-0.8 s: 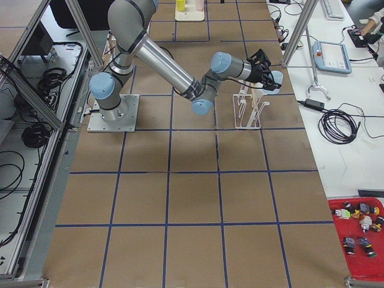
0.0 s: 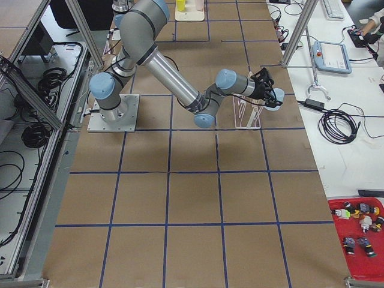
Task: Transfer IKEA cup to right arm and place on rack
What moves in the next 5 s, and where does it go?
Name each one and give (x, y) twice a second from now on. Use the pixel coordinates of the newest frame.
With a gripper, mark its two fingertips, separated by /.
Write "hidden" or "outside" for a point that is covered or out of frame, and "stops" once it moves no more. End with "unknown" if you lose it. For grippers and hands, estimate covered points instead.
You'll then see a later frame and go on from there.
light blue cup: (275, 100) (272, 100) (269, 100) (267, 103) (265, 106) stops
robot's right gripper: (277, 94)/(282, 104) (274, 94)/(278, 104) (271, 95)/(275, 104) (269, 92)/(275, 105) (270, 90)/(276, 103) (270, 77)/(277, 90) (258, 68)/(264, 82) (235, 56)/(238, 69) (211, 42)/(212, 55) (198, 41)/(197, 54) (197, 46)/(195, 57)

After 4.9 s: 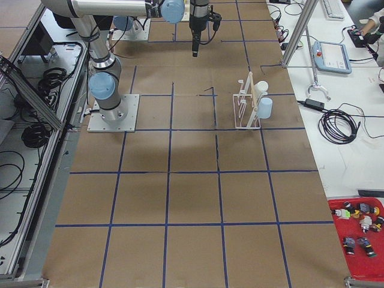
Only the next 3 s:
robot's right gripper: (197, 46)/(195, 56) (200, 45)/(198, 56) (205, 42)/(203, 54) stops

